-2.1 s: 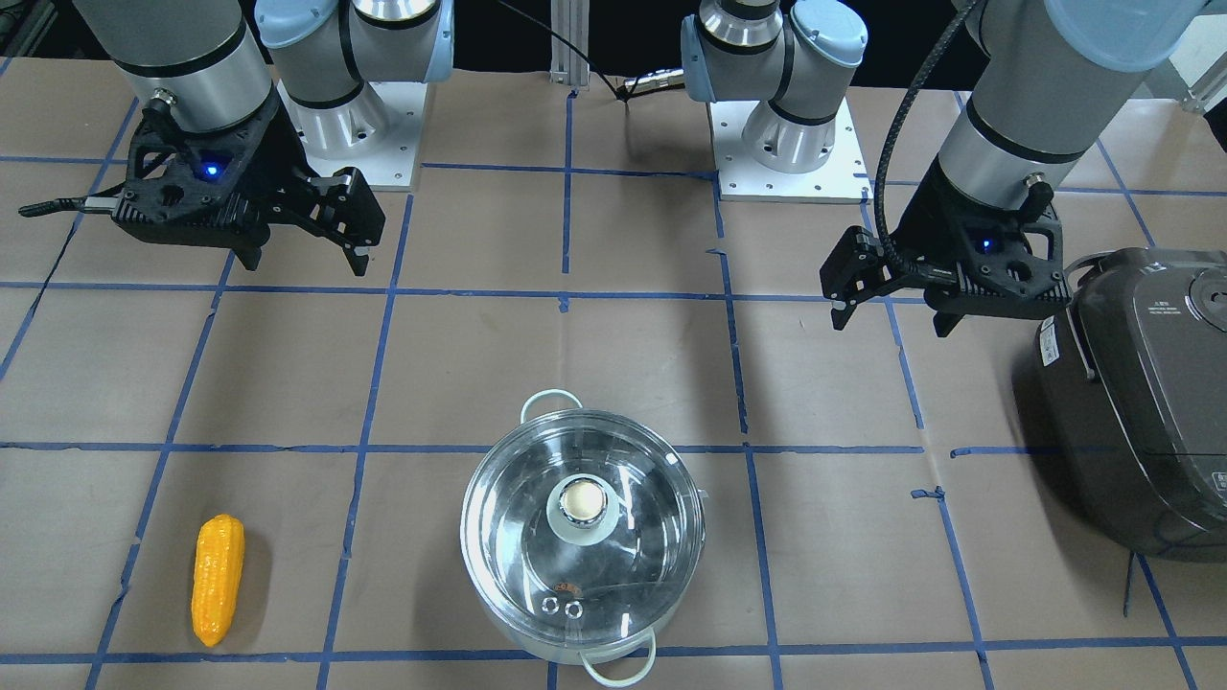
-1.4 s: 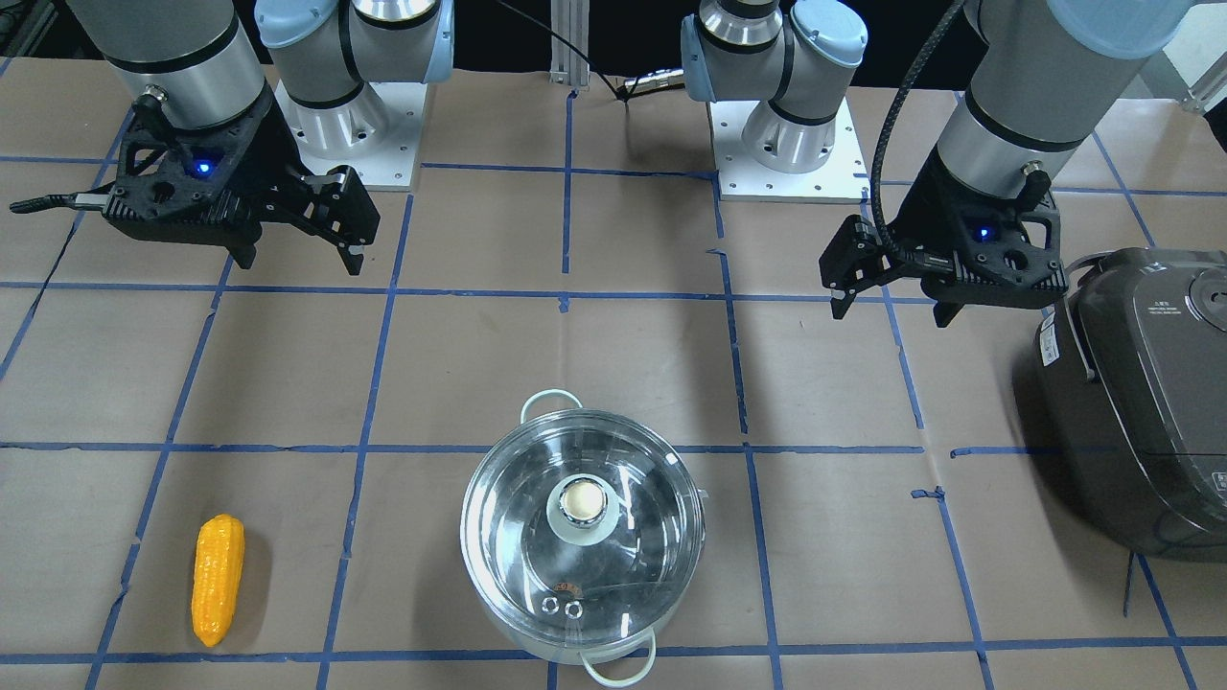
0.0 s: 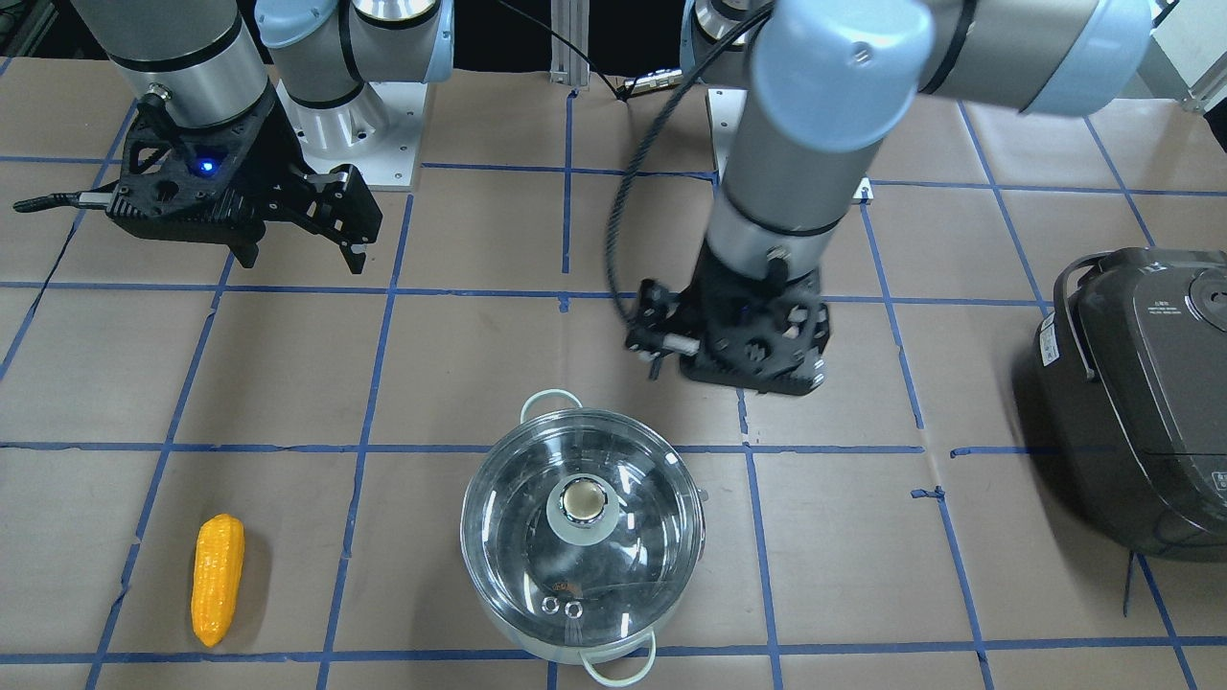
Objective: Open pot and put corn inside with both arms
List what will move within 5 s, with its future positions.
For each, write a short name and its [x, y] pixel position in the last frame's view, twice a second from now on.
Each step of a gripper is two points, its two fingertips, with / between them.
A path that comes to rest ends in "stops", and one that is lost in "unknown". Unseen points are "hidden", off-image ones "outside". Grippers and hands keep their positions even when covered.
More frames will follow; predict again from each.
glass pot lid: [583, 525] [583, 525] [583, 525] [582, 525] [578, 525] [573, 525] [581, 511] [618, 492] [767, 497] [916, 503] [913, 532]
robot's left gripper: [760, 384]/[663, 370] [671, 483]/[575, 470] [641, 523]/[550, 512] [617, 511]/[528, 500] [614, 505]/[526, 494] [609, 502]/[534, 492] [600, 494]/[551, 487] [636, 446]/[584, 439] [775, 444]/[720, 437] [963, 474]/[911, 468] [940, 527]/[896, 521]
robot's right gripper: [358, 268]/[260, 263] [359, 268]/[260, 263] [360, 268]/[261, 262] [360, 266]/[262, 261] [360, 264]/[262, 259] [359, 266]/[261, 260] [358, 270]/[258, 267] [334, 279]/[234, 272] [222, 409]/[117, 404] [221, 550]/[130, 553] [258, 571]/[179, 574]

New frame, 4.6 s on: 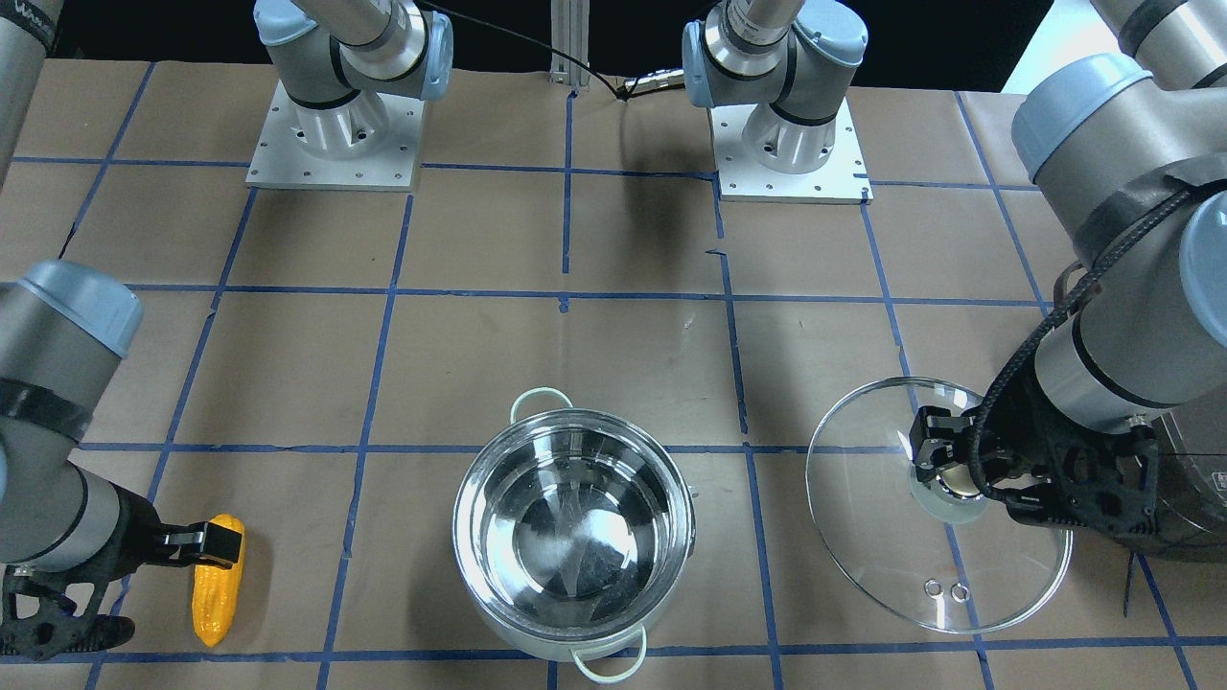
glass pot lid: [938, 504] [909, 537] [880, 569] [872, 576] stops
yellow corn cob: [219, 579] [218, 580] [217, 581] [245, 572] [349, 563] [465, 554] [581, 544] [579, 550] stops
robot's left gripper: [969, 479]/[917, 473] [935, 532]/[891, 526] [909, 550]/[869, 544] [900, 558]/[859, 552] [939, 532]/[863, 523] [959, 405]/[873, 392] [918, 341]/[829, 324] [892, 313]/[802, 297] [896, 318]/[806, 302] [902, 319]/[811, 303] [908, 314]/[815, 302]
robot's right gripper: [228, 559]/[139, 562] [259, 570]/[183, 573] [244, 571]/[205, 572] [259, 562]/[217, 565] [471, 507]/[427, 512] [589, 498]/[550, 502] [603, 519]/[566, 523] [616, 512]/[543, 521] [524, 433]/[426, 442] [414, 284]/[313, 288] [386, 270]/[285, 271]

